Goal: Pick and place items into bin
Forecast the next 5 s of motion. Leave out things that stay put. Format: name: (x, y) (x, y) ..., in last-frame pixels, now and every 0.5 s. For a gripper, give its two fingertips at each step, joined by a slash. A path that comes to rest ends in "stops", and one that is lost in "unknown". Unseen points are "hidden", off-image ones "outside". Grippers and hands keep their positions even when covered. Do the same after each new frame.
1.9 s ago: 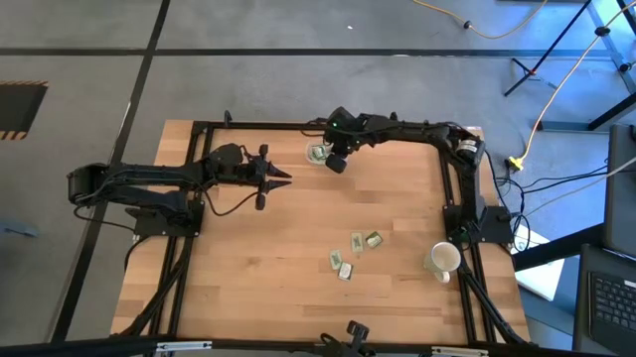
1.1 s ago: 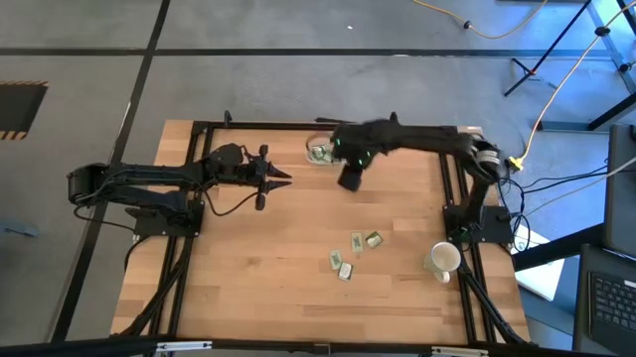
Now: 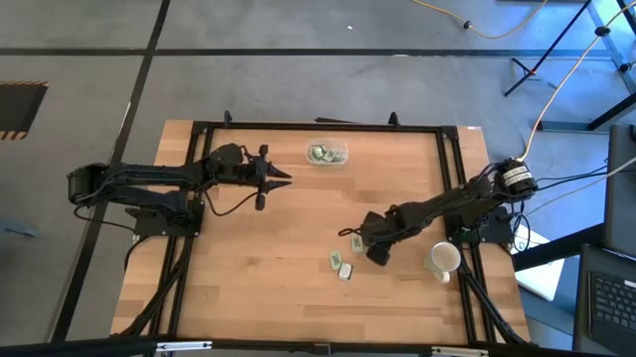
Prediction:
robot's right gripper: (377, 242)/(380, 236) (379, 240)/(379, 238) (361, 218)/(361, 218) (337, 146)/(337, 146) (338, 145)/(339, 144) (338, 150)/(339, 149) (338, 152)/(340, 147) (348, 200)/(349, 194) (356, 237)/(357, 230) (357, 240)/(358, 234) (359, 236)/(359, 236)

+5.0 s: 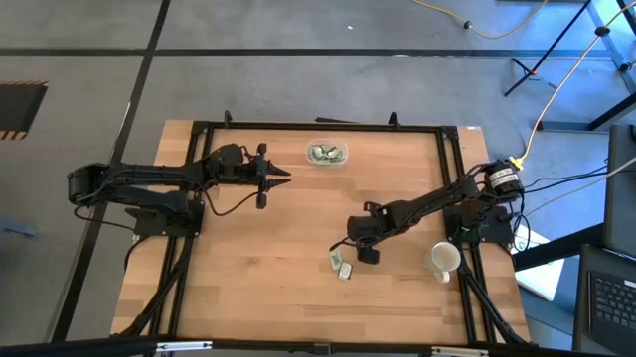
robot's right gripper: (359, 236)/(359, 236) (342, 206)/(342, 206) (332, 147)/(332, 147) (334, 147)/(334, 147) (334, 147)/(336, 142) (331, 199)/(331, 191) (334, 247)/(333, 240) (335, 254)/(334, 247) (336, 257)/(335, 252) (335, 254)/(335, 254) (331, 238)/(331, 238)

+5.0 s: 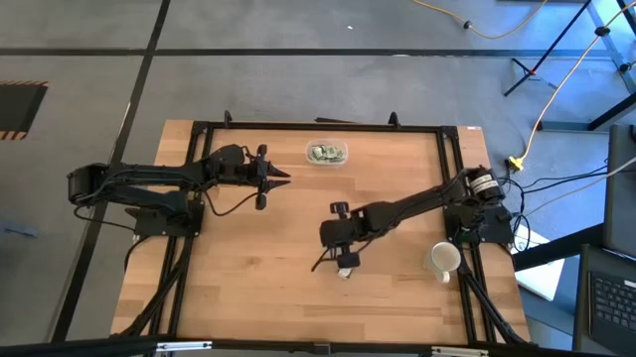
white tea packet: (345, 271) (345, 271) (345, 271) (345, 271) (345, 271) (345, 271) (345, 271) hidden hidden hidden (324, 149)
robot's left gripper: (291, 177)/(291, 181) (291, 176)/(291, 181) (291, 176)/(291, 181) (291, 176)/(291, 181) (291, 176)/(291, 181) (291, 176)/(291, 181) (291, 176)/(291, 181) (291, 176)/(291, 181) (291, 176)/(291, 181) (291, 176)/(291, 180) (268, 158)/(269, 163)
robot's right gripper: (331, 238)/(331, 238) (329, 186)/(329, 186) (334, 145)/(334, 145) (336, 151)/(337, 149) (339, 179)/(340, 172) (337, 252)/(336, 245) (341, 275)/(339, 270) (342, 275)/(341, 271) (340, 264)/(340, 263) (317, 177)/(317, 176) (324, 143)/(324, 143)

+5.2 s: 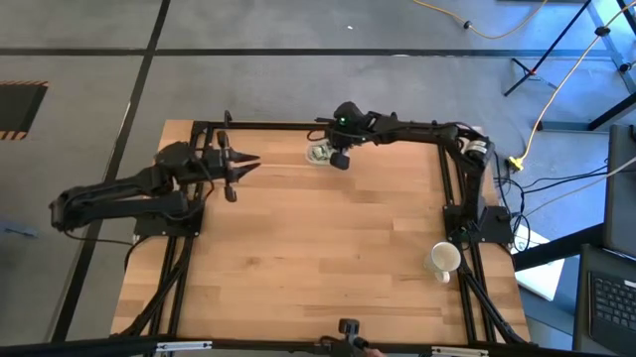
robot's left gripper: (260, 158)/(261, 163) (249, 157)/(250, 162) (244, 163)/(244, 167) (239, 167)/(240, 171) (242, 165)/(243, 170) (244, 164)/(245, 168) (244, 164)/(245, 168) (245, 164)/(247, 168) (242, 159)/(245, 162) stops
robot's right gripper: (327, 145)/(327, 145) (326, 152)/(326, 150) (326, 150)/(327, 145) (338, 161)/(339, 155) (378, 177)/(379, 171) (392, 185)/(393, 179) (401, 188)/(401, 182) (403, 189)/(403, 183) (400, 191)/(400, 185) (400, 183)/(401, 178) (400, 182)/(401, 177)

